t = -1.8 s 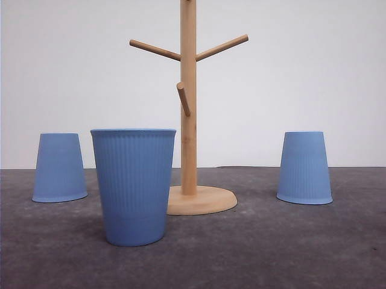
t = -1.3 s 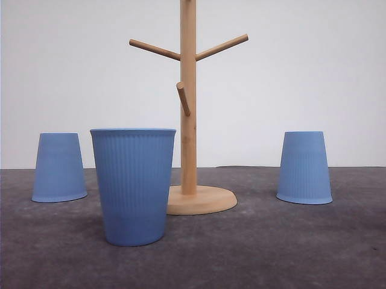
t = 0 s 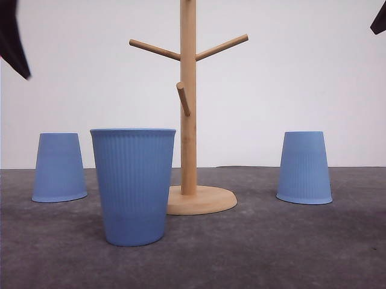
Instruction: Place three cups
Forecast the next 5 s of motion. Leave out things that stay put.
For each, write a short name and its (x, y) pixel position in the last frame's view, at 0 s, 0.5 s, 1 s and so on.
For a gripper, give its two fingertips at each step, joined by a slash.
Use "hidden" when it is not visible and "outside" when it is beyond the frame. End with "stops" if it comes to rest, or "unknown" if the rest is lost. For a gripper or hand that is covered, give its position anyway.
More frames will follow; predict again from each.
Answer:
blue ribbed cup: (59, 169) (59, 169) (59, 169) (60, 169) (60, 169) (59, 166) (54, 135) (65, 80) (89, 25) (107, 34) (133, 51)
left gripper: (28, 78)/(0, 90) (67, 105)/(22, 116) (90, 128)/(36, 137) (88, 145)/(37, 152) (85, 162)/(38, 167) (82, 163)/(38, 167) (76, 128)/(33, 137) (82, 65)/(47, 88) (99, 0)/(80, 42) (117, 10)/(98, 52) (142, 27)/(124, 70)

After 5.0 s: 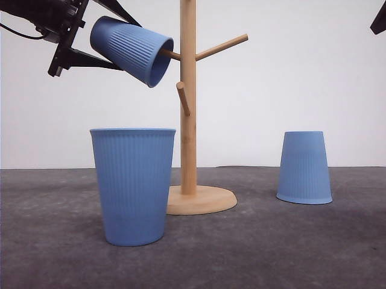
blue ribbed cup: (133, 51) (137, 60) (140, 65) stops
left gripper: (142, 27)/(124, 70) (149, 33)/(127, 81) (132, 35)/(110, 88) (98, 36)/(76, 88) (44, 48)/(22, 72) (13, 60)/(0, 84) (7, 70)/(0, 93) stops
right gripper: (373, 32)/(385, 54) (373, 32)/(385, 54) (373, 32)/(385, 54) (373, 32)/(385, 54) (373, 32)/(385, 54) (359, 47)/(385, 67) (304, 80)/(352, 96) (279, 110)/(325, 117) (268, 123)/(313, 128) (273, 113)/(319, 120) (276, 126)/(323, 132)

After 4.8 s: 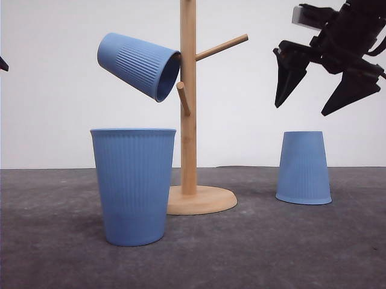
blue ribbed cup: (303, 169) (303, 169) (303, 155) (309, 89) (326, 51) (285, 25) (253, 37) (240, 58) stops
right gripper: (277, 107)/(323, 114) (275, 153)/(323, 158) (282, 151)/(325, 158) (290, 76)/(330, 103) (313, 29)/(335, 74) (274, 0)/(287, 49) (242, 11)/(257, 61) (229, 34)/(245, 82) (279, 47)/(295, 90) (329, 60)/(346, 97) (381, 73)/(385, 104)

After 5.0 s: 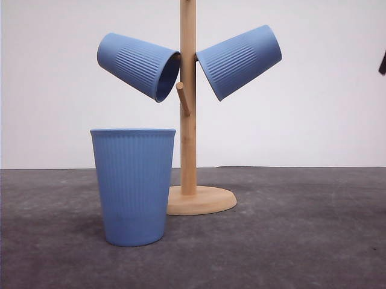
blue ribbed cup: (133, 185) (133, 185) (133, 185) (133, 185) (138, 165) (181, 94) (247, 24) (299, 5) (307, 16) (292, 43) (221, 22)
left gripper: outside (23, 72)/(0, 99) (81, 126)/(36, 154) (110, 126)/(66, 150) (126, 158)/(95, 177) (164, 112)/(152, 125) (226, 50)/(218, 60) (270, 18)/(265, 30) (208, 5)/(204, 46) (129, 0)/(123, 41) (78, 0)/(70, 24)
right gripper: (381, 73)/(385, 104) (384, 81)/(385, 108) (384, 81)/(385, 108) (384, 81)/(385, 108) (369, 72)/(383, 101) (328, 43)/(351, 80) (298, 13)/(306, 61) (305, 0)/(293, 48) (339, 0)/(341, 78) (302, 10)/(309, 113) (199, 0)/(189, 46)

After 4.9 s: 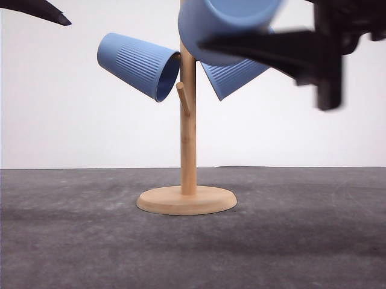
blue ribbed cup: (228, 17) (192, 42) (189, 64) (186, 86) (182, 108) (178, 112) (177, 114) (178, 114) (179, 114) (179, 114) (183, 114)
left gripper: (78, 0)/(71, 24) (75, 0)/(67, 26) (75, 0)/(67, 26) (75, 0)/(67, 26) (75, 0)/(67, 26) (75, 0)/(67, 26) (74, 0)/(65, 28) (67, 0)/(53, 37) (65, 0)/(39, 22) outside outside
right gripper: (208, 0)/(198, 45) (163, 0)/(153, 54) (160, 22)/(152, 76) (157, 45)/(151, 99) (154, 67)/(150, 121) (158, 61)/(154, 121) (179, 42)/(179, 108) (261, 76)/(273, 129) (340, 88)/(365, 125) outside outside

